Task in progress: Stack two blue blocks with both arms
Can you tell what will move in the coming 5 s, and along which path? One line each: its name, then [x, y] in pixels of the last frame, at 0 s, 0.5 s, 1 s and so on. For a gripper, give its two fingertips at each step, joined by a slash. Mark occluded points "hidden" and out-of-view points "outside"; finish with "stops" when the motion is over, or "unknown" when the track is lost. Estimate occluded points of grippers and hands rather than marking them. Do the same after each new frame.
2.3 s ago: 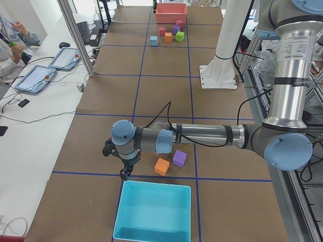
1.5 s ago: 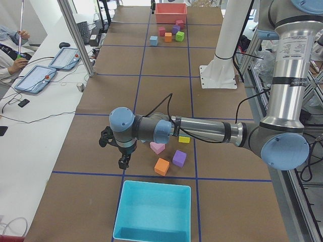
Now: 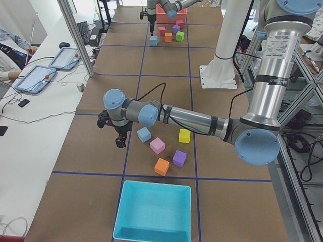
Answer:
robot's right gripper: [153, 37]/[154, 32] [153, 38]/[154, 33] [154, 39]/[154, 34] [154, 40]/[154, 34] [152, 40]/[153, 35] [151, 42]/[152, 36] [151, 43]/[152, 37] [152, 43]/[153, 38] [153, 43]/[154, 38] [154, 45]/[155, 41] [154, 45]/[155, 41]

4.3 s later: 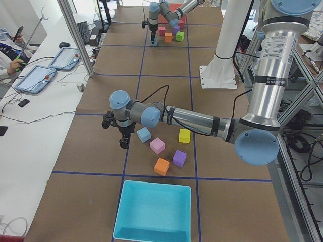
light blue block: [154, 41] [154, 41] [153, 41] [153, 38] [155, 44] [156, 51] [157, 57] [159, 61] [160, 64] stops
robot's left gripper: [127, 147]/[133, 133] [127, 148]/[133, 134] [127, 147]/[133, 133] [129, 141]/[133, 127] [132, 138]/[134, 125] [136, 135]/[134, 122] [139, 135]/[136, 124] [141, 137]/[137, 125] [142, 139]/[138, 127] [143, 139]/[139, 127] [146, 140]/[143, 129]
robot's right gripper: [154, 45]/[155, 40] [154, 45]/[155, 41] [154, 44]/[154, 41] [154, 42]/[155, 39] [156, 47]/[156, 43] [157, 54]/[158, 50] [157, 60]/[158, 56] [158, 66]/[159, 62] [160, 68]/[161, 64] stops

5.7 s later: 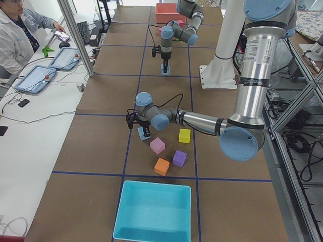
light blue block: [144, 133] [144, 128] [143, 121] [145, 105] [146, 89] [149, 77] [154, 71] [158, 66] [163, 66] stops
robot's left gripper: [146, 137]/[144, 130] [146, 132]/[144, 126] [145, 127]/[144, 120] [144, 113]/[142, 107] [145, 90]/[144, 84] [149, 80]/[150, 74] [156, 71]/[156, 66] [159, 69]/[160, 65] [163, 70]/[164, 66] stops
robot's right gripper: [166, 73]/[166, 69] [166, 75]/[166, 70] [166, 75]/[166, 70] [163, 72]/[164, 66] [154, 58]/[156, 52] [149, 50]/[150, 44] [148, 46]/[148, 41] stops

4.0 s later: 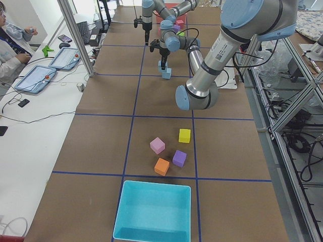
robot's left gripper: [163, 70]/[164, 66] [162, 70]/[164, 66] [163, 70]/[164, 65] [164, 70]/[166, 65] [166, 70]/[167, 65] [166, 70]/[168, 63] [162, 66]/[164, 58] [145, 68]/[149, 59] [124, 86]/[132, 75] [112, 119]/[123, 107] [121, 160]/[132, 144]
robot's right gripper: [148, 46]/[149, 40] [148, 46]/[149, 41] [148, 47]/[149, 41] [149, 47]/[149, 41] [149, 47]/[149, 41] [149, 47]/[149, 41] [149, 47]/[149, 42] [146, 41]/[146, 36] [144, 26]/[144, 22] [148, 15]/[149, 12] [155, 10]/[155, 6]

